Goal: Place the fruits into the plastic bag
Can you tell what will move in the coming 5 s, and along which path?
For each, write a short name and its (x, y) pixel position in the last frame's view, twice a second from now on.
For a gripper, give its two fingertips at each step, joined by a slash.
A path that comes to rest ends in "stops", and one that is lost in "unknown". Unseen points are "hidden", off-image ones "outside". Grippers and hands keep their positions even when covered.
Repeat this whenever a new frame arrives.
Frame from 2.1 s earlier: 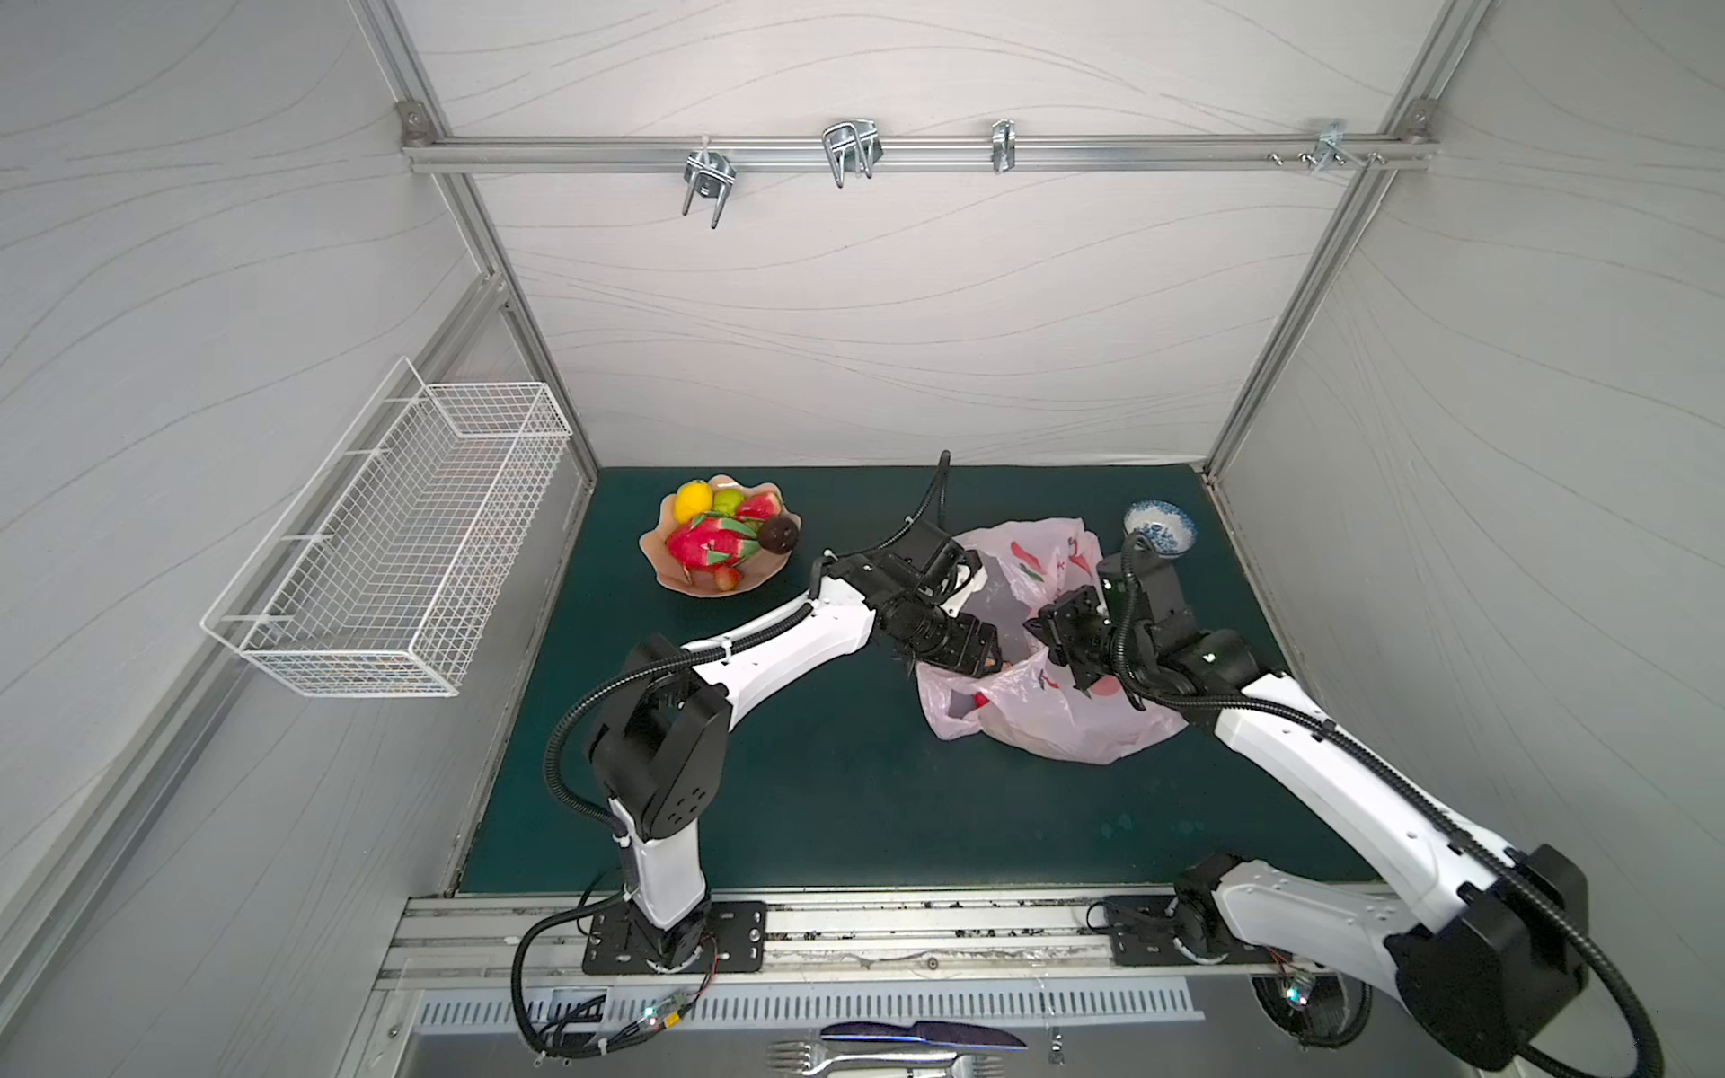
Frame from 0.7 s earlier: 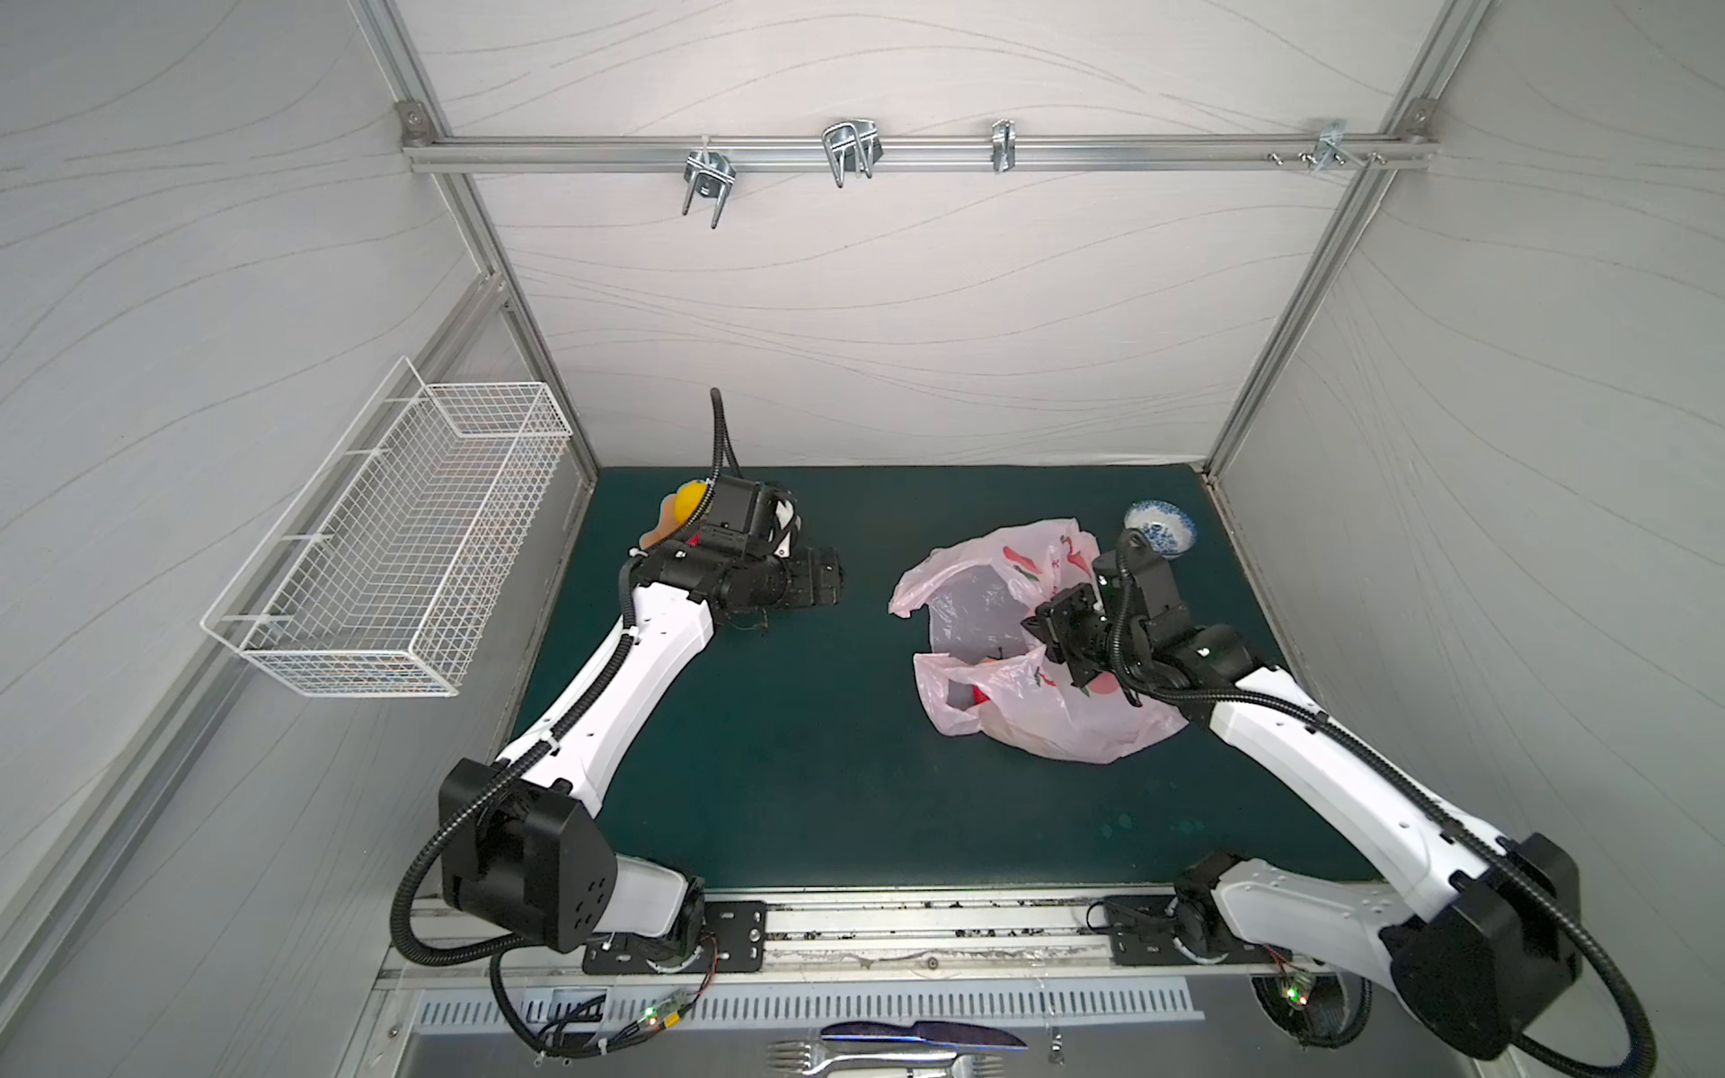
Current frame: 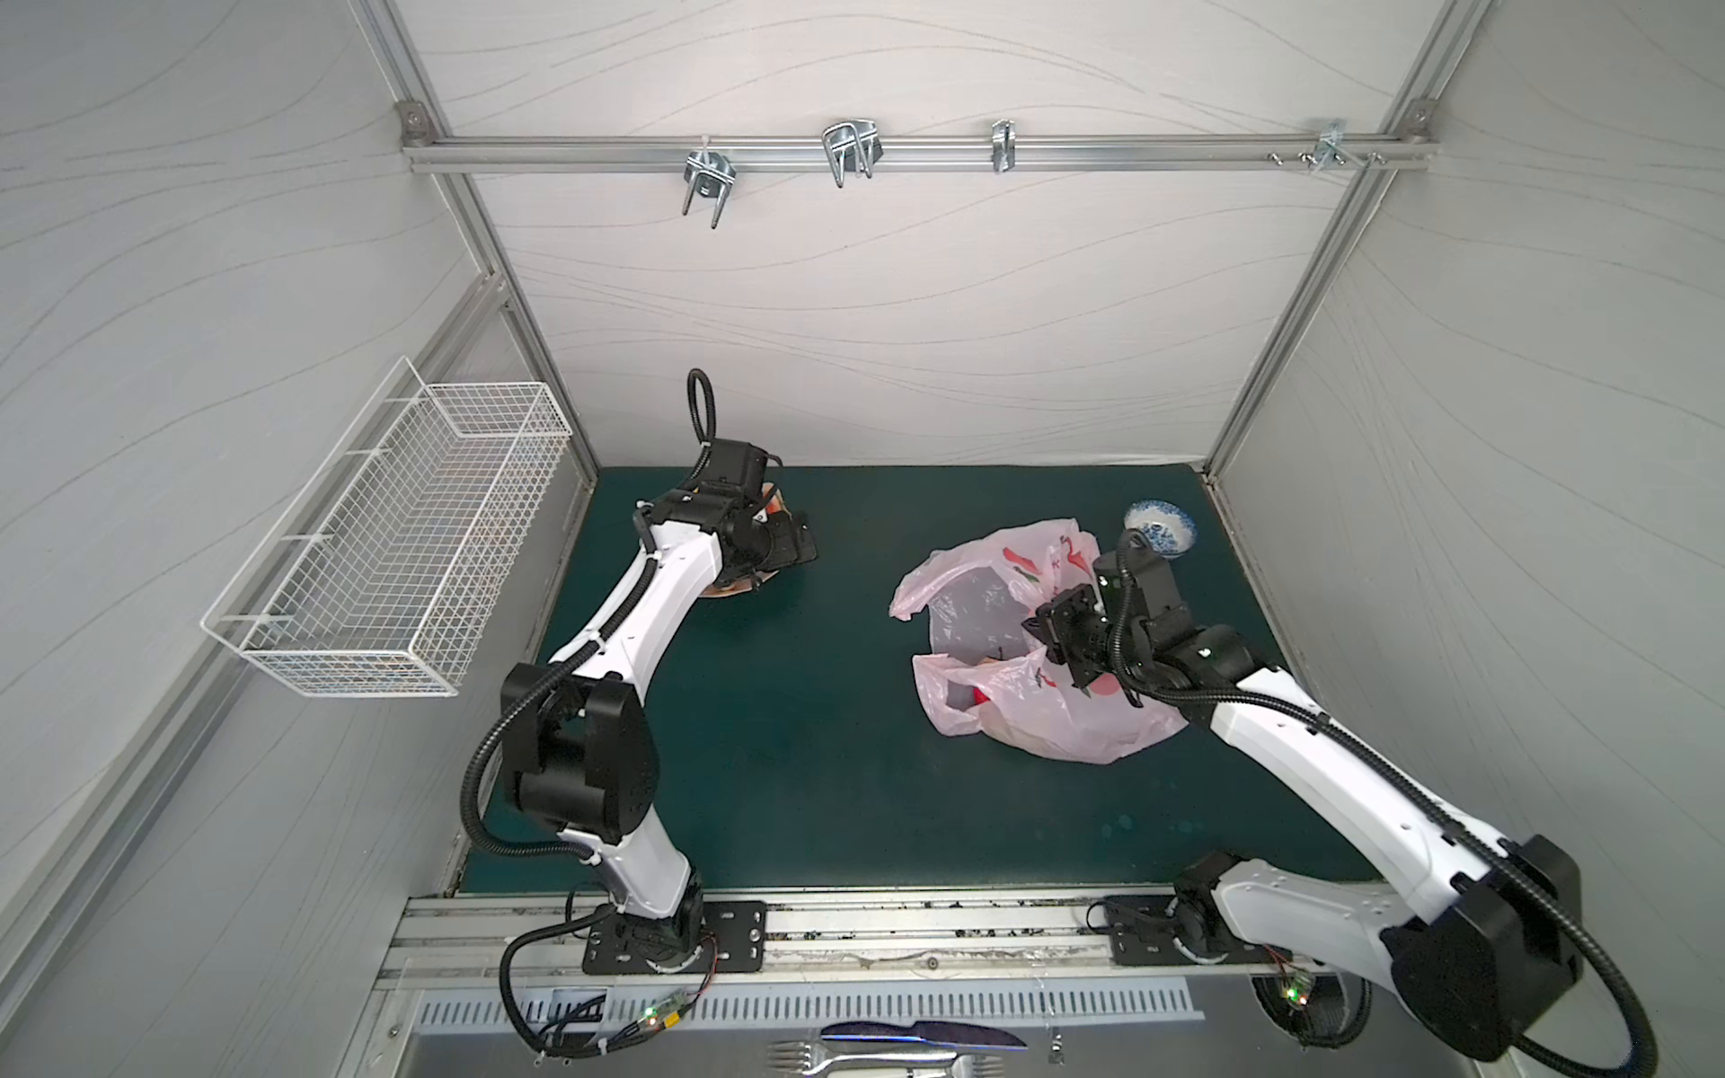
dark round fruit: hidden hidden hidden (776, 534) (776, 534) (776, 534) (778, 528) (781, 531) (793, 569) (815, 600) (861, 624)
robot's left gripper: (747, 564)/(809, 548) (751, 567)/(802, 539) (753, 561)/(795, 527) (762, 553)/(797, 518) (765, 545)/(791, 516) (768, 543)/(790, 518) (765, 535)/(787, 509) (764, 538)/(787, 513) (766, 569)/(792, 545) (796, 606)/(825, 588) (844, 620)/(875, 615)

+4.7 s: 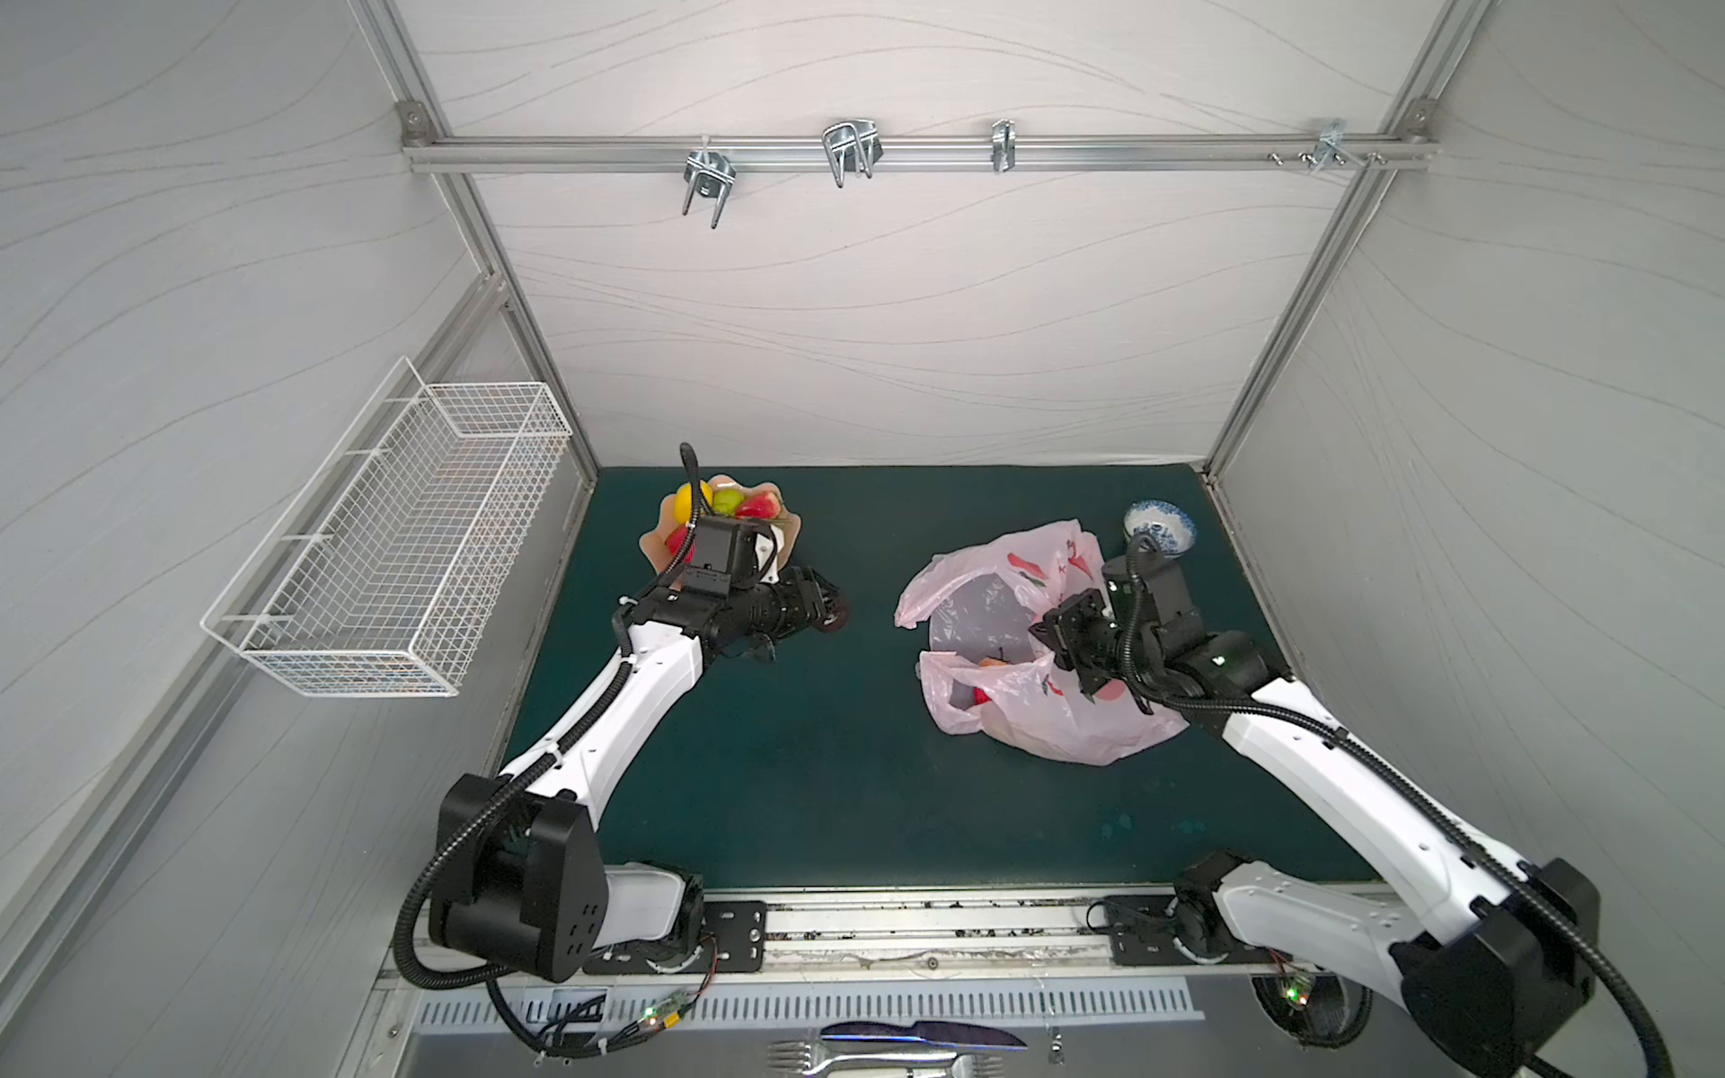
pink plastic bag: (1038, 647) (1038, 647) (1041, 647) (1046, 650) (1049, 651) (1054, 655) (1057, 658) (1057, 659) (1061, 665) (1066, 670) (1073, 676)
dark round fruit: (830, 612) (884, 634) (922, 655) hidden hidden hidden hidden hidden hidden hidden hidden
robot's left gripper: (814, 612)/(843, 598) (869, 624)/(901, 628) (906, 639)/(937, 657) (922, 656)/(951, 680) (925, 653)/(952, 678) (937, 641)/(964, 666) (937, 607)/(965, 630) (955, 618)/(983, 637) (975, 657)/(1001, 677) (1001, 660)/(1029, 676) (1029, 658)/(1060, 664)

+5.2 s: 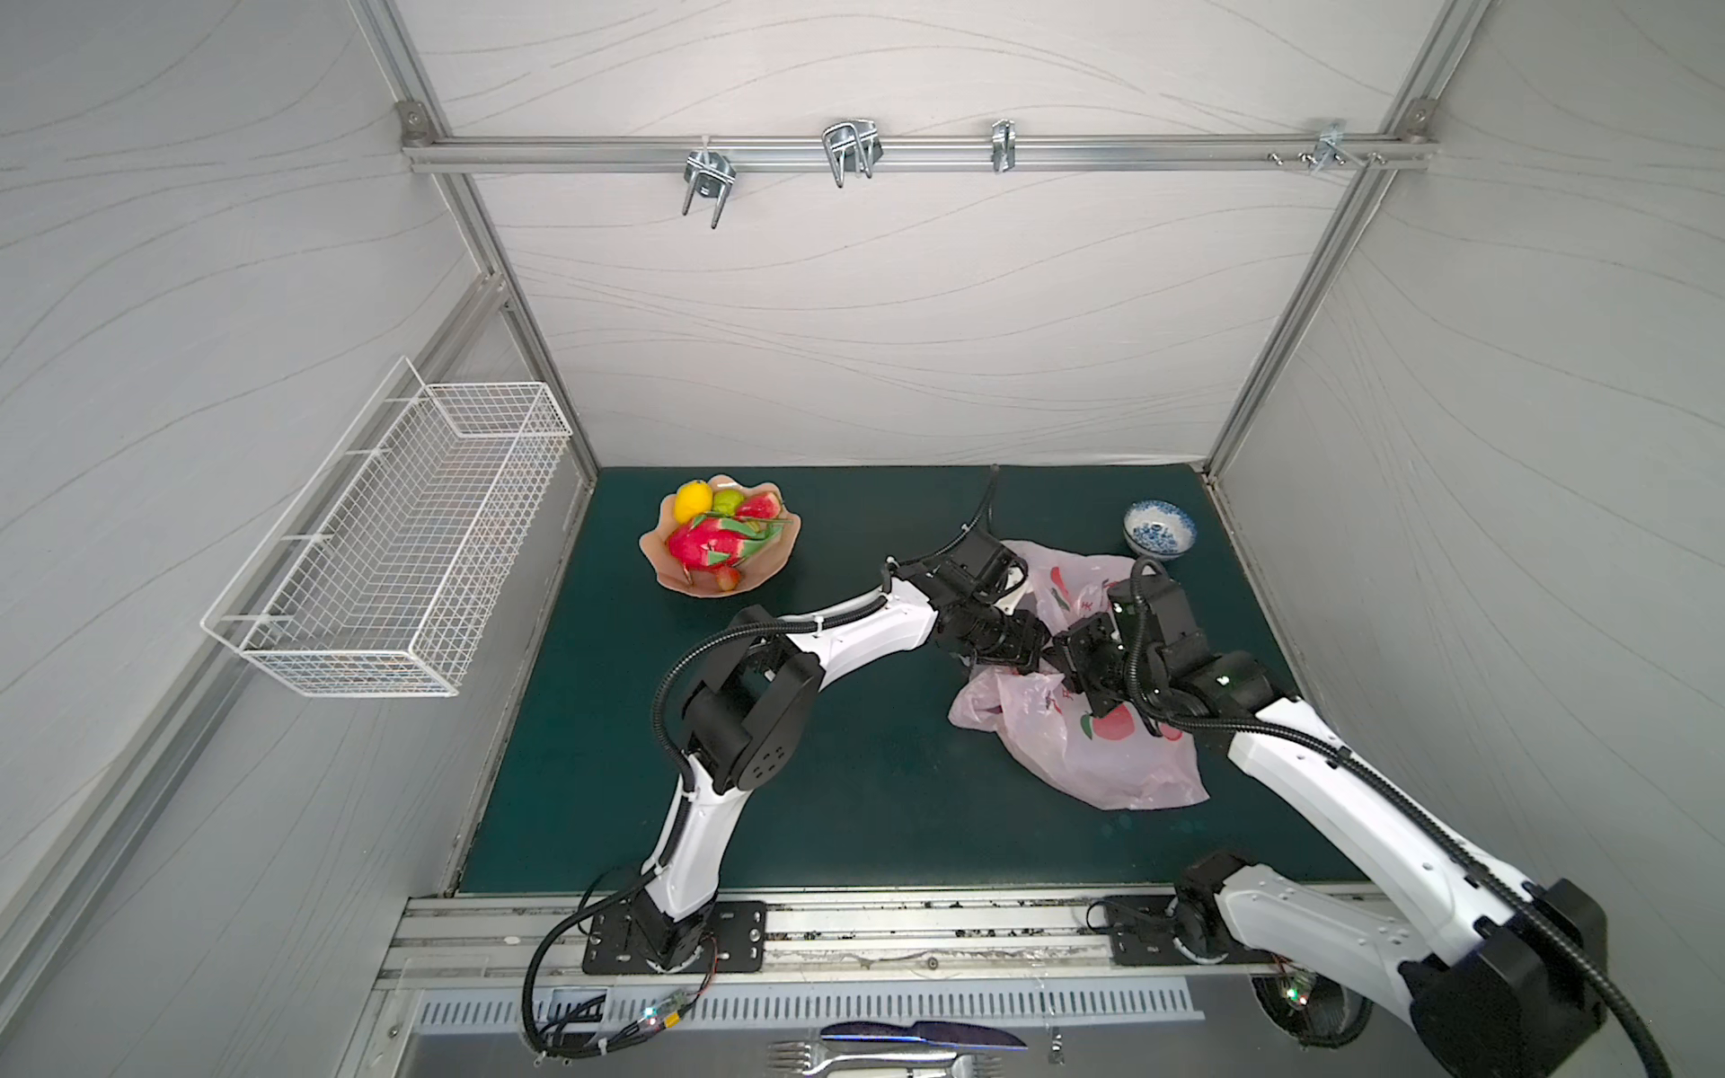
robot's left gripper: (1028, 659)/(1062, 664) (1014, 660)/(1067, 661) (983, 638)/(1034, 638) (937, 636)/(991, 646) (899, 670)/(952, 691) (849, 642)/(907, 655) (773, 606)/(835, 604) (750, 568)/(809, 561) (741, 526)/(793, 523) (740, 506)/(787, 508) (741, 501)/(783, 508)

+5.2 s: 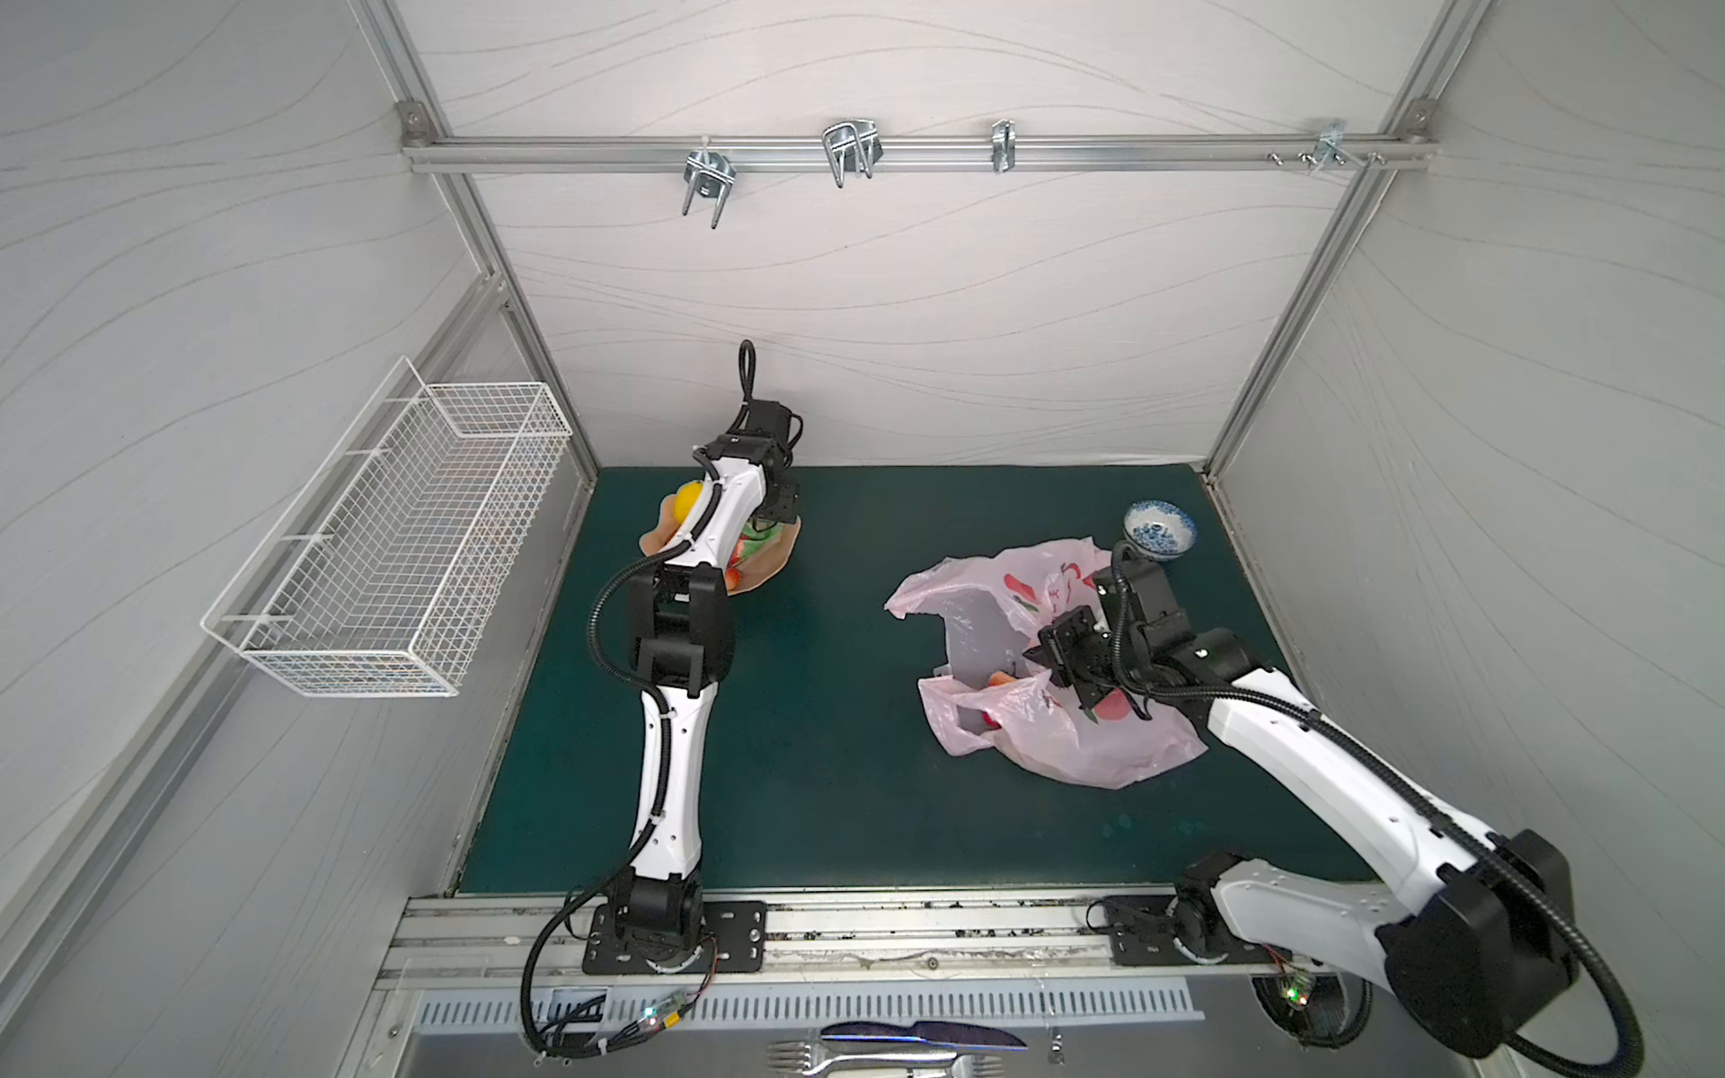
red fruit: hidden hidden hidden hidden hidden hidden hidden (755, 544) (787, 575) (842, 612) (887, 641)
robot's left gripper: (741, 503)/(782, 511) (731, 501)/(771, 510) (736, 501)/(775, 510) (742, 504)/(773, 510) (743, 513)/(768, 518) (743, 504)/(766, 509) (745, 515)/(768, 518) (751, 525)/(774, 527) (782, 561)/(803, 560) (837, 604)/(857, 605) (882, 631)/(902, 635)

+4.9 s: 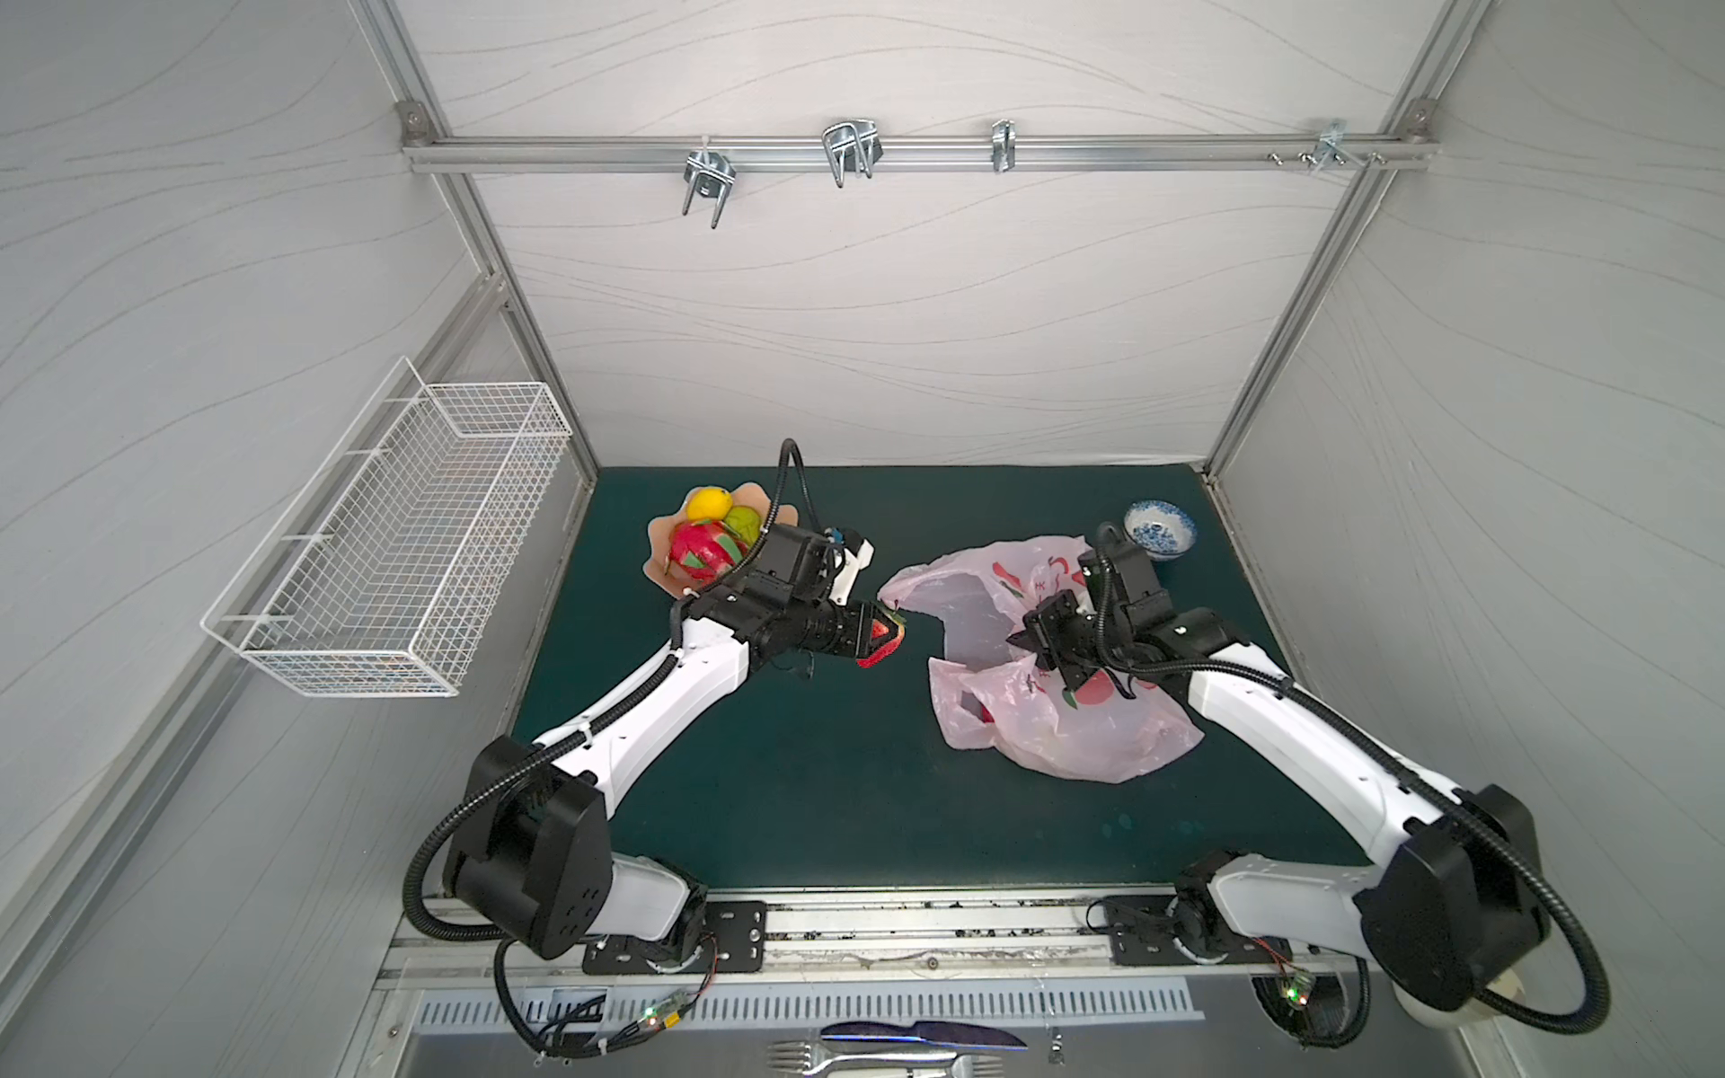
red fruit: (881, 639) (911, 649) (943, 655) (961, 670) hidden hidden (1000, 668) hidden hidden hidden hidden
robot's left gripper: (875, 628)/(894, 632) (906, 641)/(925, 646) (942, 643)/(962, 648) (968, 662)/(988, 669) (979, 673)/(998, 682) (996, 666)/(1015, 674) (1018, 651)/(1037, 658) (1030, 661)/(1063, 658) (1026, 667)/(1071, 663) (1001, 669)/(1050, 668) (976, 650)/(1029, 656)

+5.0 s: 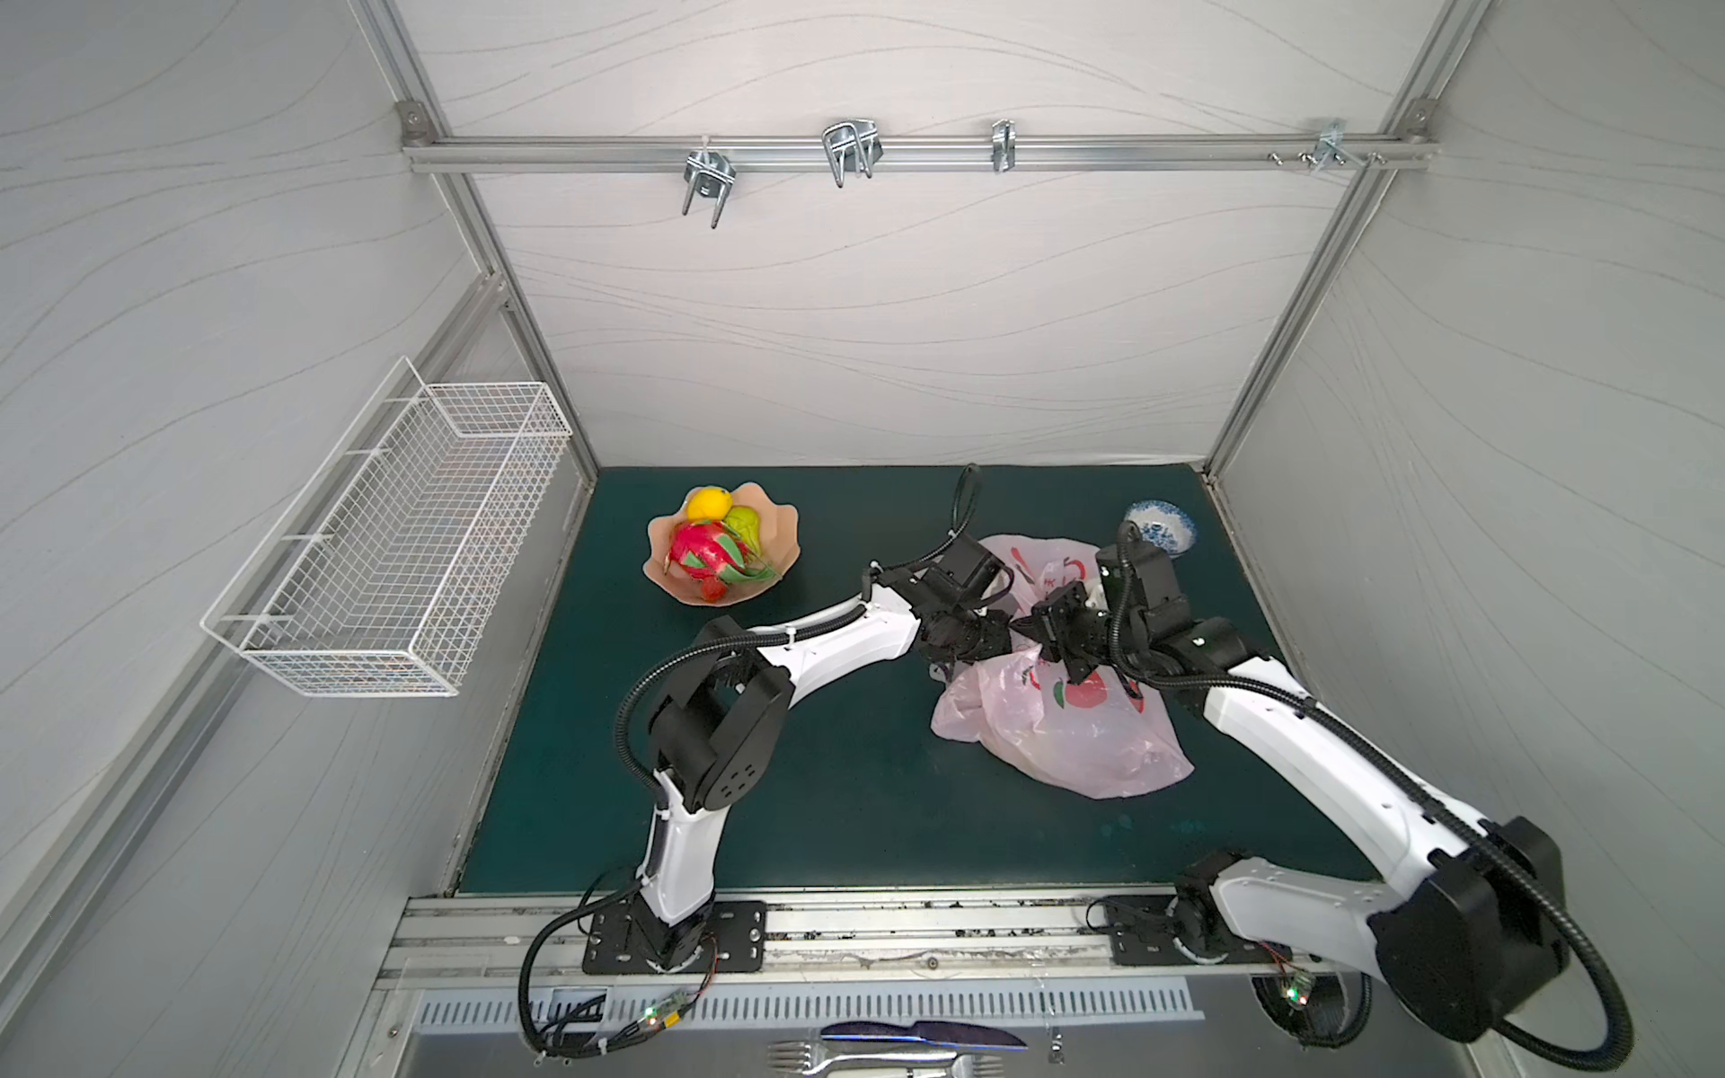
robot's left gripper: (976, 650)/(1029, 656) (955, 653)/(1007, 668) (942, 653)/(992, 675) (941, 653)/(991, 675) (957, 659)/(1004, 683) (962, 661)/(1005, 689) (958, 619)/(1007, 641) (956, 636)/(1003, 659) stops
robot's right gripper: (1013, 625)/(1013, 625) (1010, 625)/(1010, 626) (1007, 617)/(1007, 617) (1005, 617)/(1005, 617) (1011, 608)/(1011, 608) (1005, 598)/(1005, 598) (1000, 598)/(1000, 598) (1002, 598)/(1002, 598) (994, 589)/(994, 589) stops

